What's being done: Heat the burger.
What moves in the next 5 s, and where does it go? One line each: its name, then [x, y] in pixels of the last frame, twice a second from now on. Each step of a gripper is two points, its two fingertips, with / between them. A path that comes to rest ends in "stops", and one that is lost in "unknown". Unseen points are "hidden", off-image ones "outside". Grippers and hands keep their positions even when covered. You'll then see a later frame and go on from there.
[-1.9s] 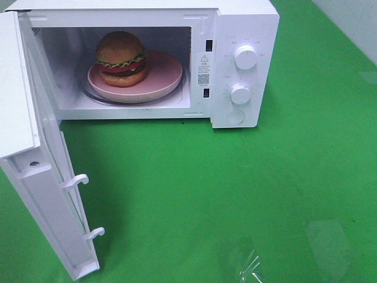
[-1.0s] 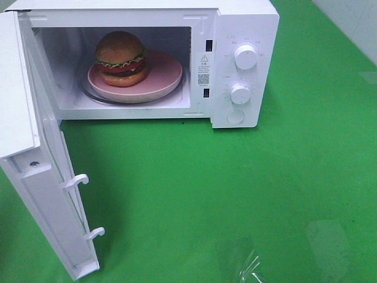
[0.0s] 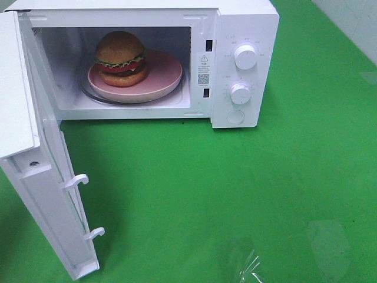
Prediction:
white microwave door: [40, 139] [60, 129] [79, 119] [103, 103] [108, 92] [113, 82] [118, 72] stops
left gripper: outside outside outside [72, 81]/[53, 80] [115, 73]/[85, 71] [158, 64]/[118, 63] [201, 55]/[150, 54] [209, 75]/[149, 71] [217, 96]/[147, 88] [163, 174]/[99, 152] [101, 154]/[34, 143]

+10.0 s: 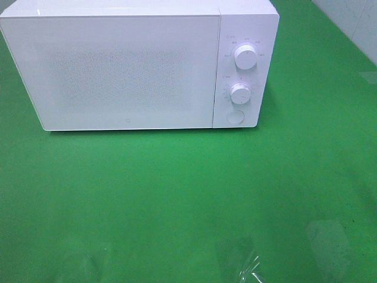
right gripper: outside outside [311, 82]/[365, 81] [289, 96]/[346, 95] [271, 117]/[332, 117] [255, 127]/[318, 127] [240, 106]/[297, 106] [224, 96]/[277, 97] [216, 93]/[267, 93] [217, 90]/[262, 90] [229, 90]/[251, 93]

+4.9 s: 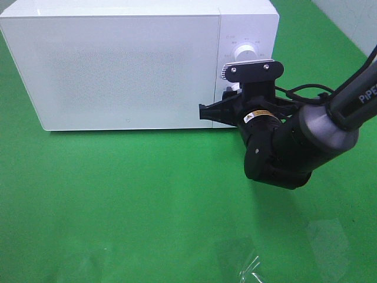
right gripper: [229, 91]/[252, 91] [230, 88]/[250, 97] [234, 87]/[246, 99] [237, 86]/[242, 101] [241, 84]/[238, 103] [239, 85]/[242, 104] [237, 85]/[246, 104] [234, 85]/[250, 105] [240, 124]/[259, 117] [278, 160]/[302, 144] [332, 180]/[359, 174]

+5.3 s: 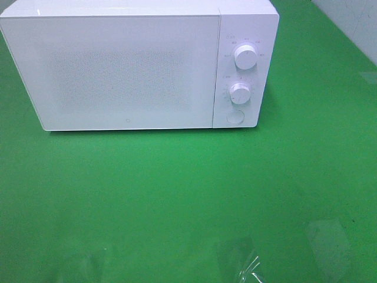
right gripper: outside outside outside outside outside outside outside [369, 45]/[376, 47] [336, 61]/[359, 64] [282, 89]/[330, 91] [249, 106]/[312, 108]

